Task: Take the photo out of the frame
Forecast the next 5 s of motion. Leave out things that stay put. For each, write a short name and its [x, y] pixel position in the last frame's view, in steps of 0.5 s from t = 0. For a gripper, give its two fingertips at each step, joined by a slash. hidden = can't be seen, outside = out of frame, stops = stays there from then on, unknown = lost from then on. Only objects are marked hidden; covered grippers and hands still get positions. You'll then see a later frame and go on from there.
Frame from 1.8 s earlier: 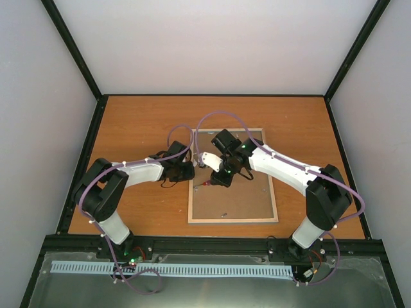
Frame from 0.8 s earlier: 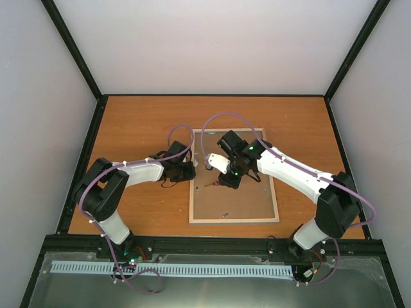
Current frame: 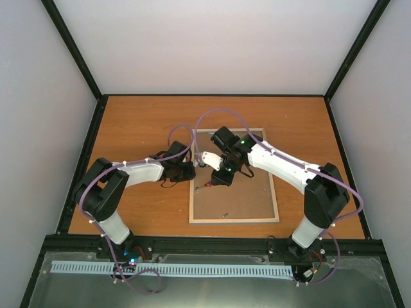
blue wooden picture frame: [232, 175] [232, 176] [232, 176] [231, 177] [229, 180] [228, 183] stops
red and purple screwdriver: [213, 184] [219, 179] [233, 175] [245, 171] [238, 169] [230, 165] [215, 160] [210, 159] stops
brown backing board: [232, 175] [232, 176] [232, 176] [231, 177] [229, 180] [228, 183] stops
robot's left gripper: [192, 176]/[195, 175] [192, 176]/[195, 175] [190, 170]/[199, 168] [190, 148]/[198, 146] [191, 149]/[194, 149] [186, 157]/[189, 157] stops
robot's right gripper: [213, 183]/[215, 180] [217, 181]/[218, 177] [238, 174]/[240, 170] [251, 176]/[254, 172] [250, 176]/[252, 173] [229, 165]/[231, 161] [212, 158]/[214, 155] [209, 159]/[211, 157] stops

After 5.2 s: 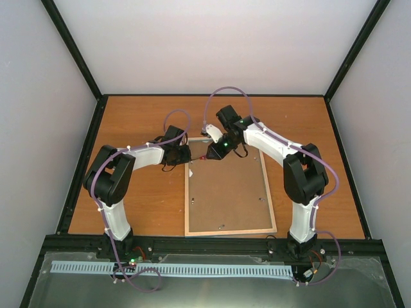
blue wooden picture frame: [228, 185] [228, 185] [228, 184] [228, 184] [228, 184] [228, 184] [228, 184] [229, 184] [225, 177] [220, 172] [215, 167]
red and purple screwdriver: [207, 157] [224, 157] [256, 155] [258, 160] [257, 163] [256, 163] [256, 163] [259, 161] [291, 154] [295, 165] [295, 179]
brown backing board: [228, 185] [228, 185] [228, 184] [228, 184] [228, 184] [228, 184] [228, 184] [229, 184] [225, 177] [220, 172] [215, 167]
robot's left gripper: [187, 158]/[189, 157] [186, 158]/[189, 157] [195, 136]/[204, 137] [222, 178]/[226, 182] [206, 196]/[226, 207] [175, 202]/[198, 203] [182, 207]/[193, 206] [186, 208]/[191, 208] [184, 203]/[187, 202] [175, 191]/[178, 190] [170, 180]/[183, 179]
robot's right gripper: [208, 157]/[211, 155] [224, 157]/[226, 155] [257, 155]/[260, 153] [259, 165]/[262, 164] [257, 164]/[260, 163] [256, 164]/[259, 162] [256, 164]/[259, 162] [259, 162]/[262, 160] [291, 151]/[294, 150] [297, 167]/[301, 164] [294, 179]/[296, 176]

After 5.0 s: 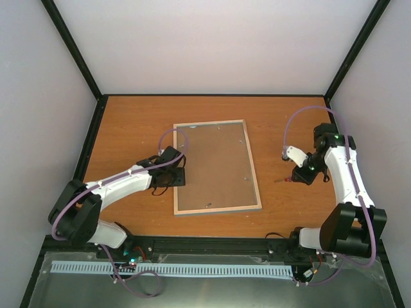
red and purple screwdriver: [295, 180] [295, 196] [298, 212] [300, 213] [301, 213] [302, 214] [302, 214] [302, 214] [302, 214] [302, 214] hidden
robot's left gripper: [170, 179]/[183, 178] [173, 174]/[186, 174] [174, 175]/[186, 174] [174, 174]/[187, 174] [170, 177]/[183, 175] [168, 179]/[176, 176] [173, 177]/[176, 176] [175, 175]/[177, 174] [175, 176]/[177, 175] [162, 169]/[176, 162] [177, 182]/[186, 174]
robot's right gripper: [294, 180]/[296, 177] [289, 196]/[290, 193] [289, 205]/[290, 198] [285, 196]/[287, 191] [249, 184]/[251, 177] [246, 167]/[250, 163] [235, 175]/[239, 170] [229, 216]/[229, 206] [227, 211]/[227, 204] stops

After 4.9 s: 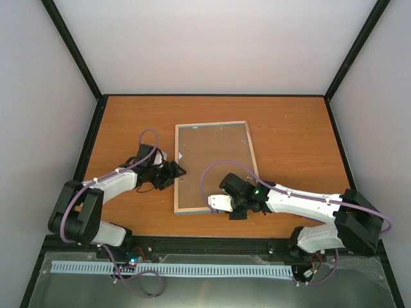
blue wooden picture frame: [216, 167] [220, 166] [218, 166] [217, 160] [208, 146] [187, 131] [190, 124] [207, 124] [203, 122] [214, 124] [207, 137]
brown backing board: [216, 167] [220, 166] [218, 166] [217, 160] [208, 146] [188, 131] [191, 124] [208, 124] [204, 122] hidden hidden
hot-air balloon photo: hidden hidden hidden hidden hidden hidden hidden hidden hidden [214, 126] [206, 138]
white mat board: hidden hidden hidden hidden hidden hidden hidden hidden hidden [214, 126] [206, 138]
robot's left gripper: [175, 181]/[185, 172] [181, 178]/[187, 171] [182, 187]/[190, 178] [186, 185]/[189, 181] [181, 161]/[184, 159] [165, 131]/[169, 130] [180, 127]/[185, 126] [187, 122]/[192, 122] [192, 125]/[197, 127] [214, 128]/[223, 131] [225, 133]/[236, 138]
robot's right gripper: [225, 208]/[225, 206] [226, 209]/[226, 207] [225, 208]/[225, 206] [225, 207]/[225, 205] [212, 187]/[216, 171] [207, 125]/[219, 118] [206, 116]/[218, 115] [226, 115]/[237, 119] [225, 110]/[239, 114] [223, 98]/[237, 106] [229, 114]/[237, 123]

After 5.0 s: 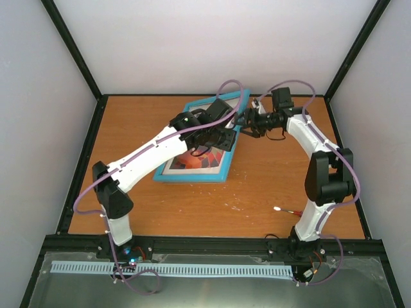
blue wooden picture frame: [207, 138] [199, 146] [195, 150] [195, 150] [196, 152] [194, 153] [193, 153] [200, 151] [214, 147] [228, 143] [265, 140]
hot-air balloon photo: [205, 139] [199, 146] [195, 150] [195, 150] [196, 151] [194, 153] [193, 153] [195, 155] [199, 158] [203, 160] [204, 161]
white mat board: [205, 139] [199, 146] [195, 150] [195, 150] [196, 151] [194, 153] [193, 153] [195, 155] [199, 158] [203, 161] [204, 162]
robot's left gripper: [221, 137]/[234, 141] [169, 156]/[186, 154] [151, 154]/[166, 146] [151, 155]/[165, 149] [151, 165]/[163, 160] [150, 174]/[160, 169] [150, 176]/[160, 172] [147, 176]/[158, 171] [138, 162]/[149, 156] [138, 163]/[150, 157] [143, 163]/[154, 157]
robot's right gripper: [231, 122]/[238, 130] [233, 142]/[238, 146] [239, 144]/[249, 146] [239, 151]/[250, 153] [230, 149]/[241, 150] [222, 149]/[231, 149] [223, 151]/[231, 151] [226, 150]/[231, 150] [237, 145]/[241, 146] [252, 138]/[256, 140] [302, 135]/[306, 136]

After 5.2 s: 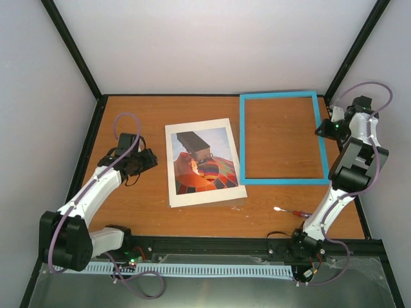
blue wooden picture frame: [283, 138] [285, 143] [288, 148] stops
robot's left gripper: [145, 164]/[157, 158] [152, 165]/[163, 160] [156, 165]/[168, 160] [157, 166]/[168, 161] [159, 172]/[169, 168] [159, 179]/[170, 175] [159, 173]/[170, 169] stops
robot's right gripper: [315, 133]/[319, 134] [321, 141]/[324, 142] [319, 143]/[324, 144] [315, 145]/[324, 147] [262, 150]/[269, 147] [231, 185]/[236, 176] [245, 200]/[245, 182] [245, 199]/[245, 183] [245, 199]/[245, 183] [245, 195]/[245, 181] [235, 172]/[238, 160]

